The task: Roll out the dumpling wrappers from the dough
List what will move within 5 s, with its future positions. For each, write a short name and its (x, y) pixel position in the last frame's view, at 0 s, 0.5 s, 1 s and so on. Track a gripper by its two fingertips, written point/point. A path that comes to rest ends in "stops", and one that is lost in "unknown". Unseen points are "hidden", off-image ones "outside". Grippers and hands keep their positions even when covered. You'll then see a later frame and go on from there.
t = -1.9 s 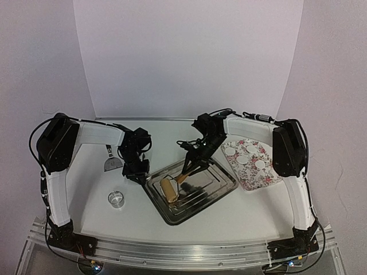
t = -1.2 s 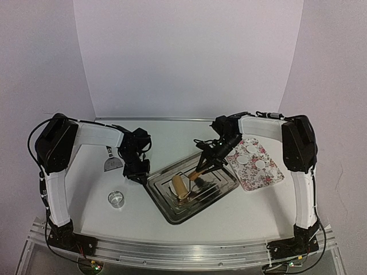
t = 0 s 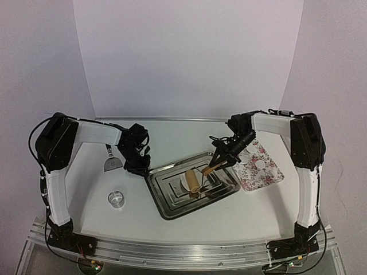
metal tray: (192, 184) (192, 183) (190, 181) (187, 180) (184, 196) (183, 197) (183, 198) stops
wooden dough roller: (201, 176) (206, 174) (213, 171) (218, 169) (211, 167) (203, 175) (195, 182) (187, 189) (192, 189) stops
white dough piece: (189, 181) (195, 178) (191, 174) (187, 173) (188, 190) (187, 191) (185, 193) (184, 195) stops
left gripper: (145, 177)/(148, 174) (146, 173)/(149, 170) (146, 168)/(149, 166) (146, 165)/(149, 163) (154, 170)/(157, 167) (154, 170)/(157, 167) stops
right gripper: (210, 166)/(214, 170) (215, 164)/(219, 168) (221, 162)/(226, 167) (225, 160)/(229, 165) (218, 157)/(224, 160) (211, 164)/(216, 167) (203, 171)/(209, 174) (196, 177)/(201, 181) (200, 177)/(205, 180) stops

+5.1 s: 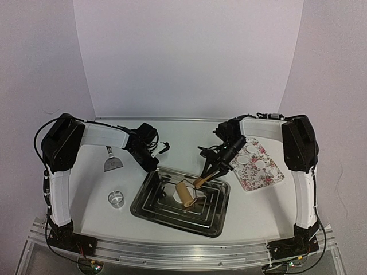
wooden dough roller: (193, 188) (198, 186) (197, 187) (195, 188) (189, 191) (187, 192) (185, 193) (182, 194) (173, 197) (174, 194) (178, 191)
right gripper: (201, 178)/(206, 181) (207, 176)/(212, 179) (207, 177)/(212, 180) (205, 178)/(210, 181) (199, 180)/(204, 184) (197, 181)/(202, 185) (195, 182)/(200, 186) (192, 183)/(197, 186) (180, 184)/(186, 187) (181, 182)/(187, 185) (185, 179)/(191, 182)

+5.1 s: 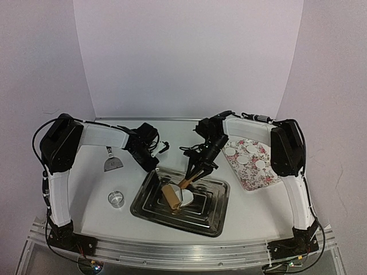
metal tray: (182, 200) (182, 200) (182, 200) (182, 200) (183, 198) (185, 195) stops
wooden dough roller: (178, 190) (190, 189) (198, 188) (205, 187) (211, 177) (216, 164) (212, 146) (204, 134) (202, 144) (202, 150) (202, 151)
white dough piece: (182, 197) (184, 199) (187, 200) (191, 200) (194, 197) (197, 193) stops
left gripper: (151, 172)/(155, 169) (150, 172)/(155, 169) (149, 172)/(154, 168) (147, 173)/(153, 169) (145, 165)/(151, 161) (143, 155)/(148, 150) (137, 143)/(146, 139) (130, 138)/(143, 134) (124, 145)/(140, 138) (122, 146)/(138, 139) (112, 156)/(129, 147)
right gripper: (186, 179)/(192, 182) (199, 178)/(204, 181) (206, 178)/(212, 181) (214, 176)/(219, 180) (219, 167)/(224, 170) (223, 155)/(228, 158) (219, 139)/(224, 143) (210, 130)/(215, 135) (208, 140)/(214, 146) (212, 154)/(224, 160) (223, 153)/(239, 156)

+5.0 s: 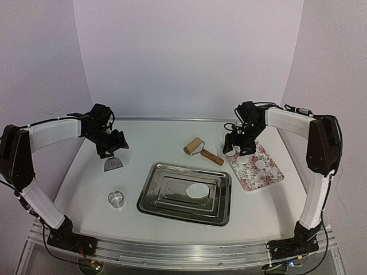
metal ring cutter: (116, 199) (116, 199) (116, 198) (115, 195) (145, 190) (179, 185) (198, 183) (198, 184) (198, 185) (198, 188) (198, 188)
left gripper: (111, 156)/(128, 147) (102, 188)/(117, 181) (102, 203)/(113, 195) (108, 198)/(111, 195) (138, 193)/(140, 190) (172, 187)/(174, 185) (192, 184)/(193, 182) (192, 185)/(193, 182) (191, 186)/(193, 185) (185, 188)/(194, 189) (185, 186)/(194, 185)
right gripper: (224, 153)/(240, 155) (234, 143)/(252, 148) (237, 139)/(255, 146) (237, 140)/(248, 147) (233, 146)/(245, 153) (229, 153)/(243, 160) (228, 158)/(243, 164) (228, 159)/(243, 166) (227, 161)/(242, 168) (224, 165)/(239, 170) (207, 181)/(217, 182)

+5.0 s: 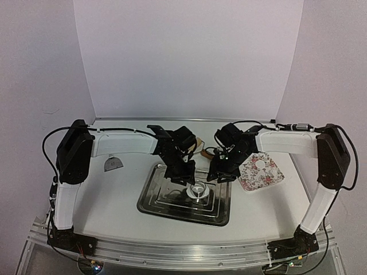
left gripper: (185, 186)/(194, 185) (188, 186)/(195, 186) (189, 187)/(194, 186) (190, 189)/(193, 188) (190, 189)/(193, 188) (190, 189)/(193, 187) (190, 189)/(193, 187) (190, 188)/(193, 187) (191, 189)/(194, 188) (176, 176)/(189, 174) (170, 184)/(182, 180)
right gripper: (208, 180)/(218, 182) (203, 185)/(210, 186) (203, 187)/(207, 187) (202, 189)/(205, 190) (202, 190)/(205, 191) (202, 190)/(204, 191) (201, 190)/(204, 191) (201, 190)/(204, 191) (201, 191)/(203, 192) (205, 190)/(208, 191) (205, 186)/(207, 186)

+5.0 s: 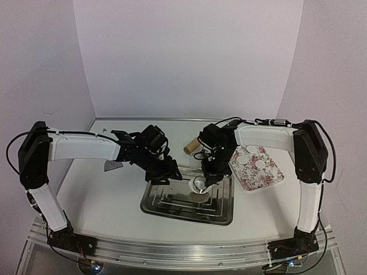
white dough piece: (200, 186) (199, 187) (198, 189) (197, 190) (197, 192) (197, 193) stops
metal ring cutter: (201, 184) (200, 185) (198, 187) (197, 188) (197, 190) (197, 192) stops
left gripper: (169, 184)/(182, 179) (175, 186)/(185, 182) (181, 188)/(187, 185) (187, 190)/(190, 188) (187, 190)/(190, 188) (187, 190)/(190, 188) (188, 190)/(190, 188) (189, 189)/(193, 187) (192, 193)/(196, 190) (189, 185)/(196, 181) (181, 185)/(189, 181)
right gripper: (205, 186)/(208, 186) (204, 188)/(206, 188) (203, 190)/(205, 190) (201, 191)/(204, 191) (201, 192)/(203, 193) (201, 194)/(203, 194) (200, 195)/(202, 195) (200, 195)/(202, 195) (199, 194)/(202, 195) (197, 186)/(207, 187) (196, 181)/(207, 182)

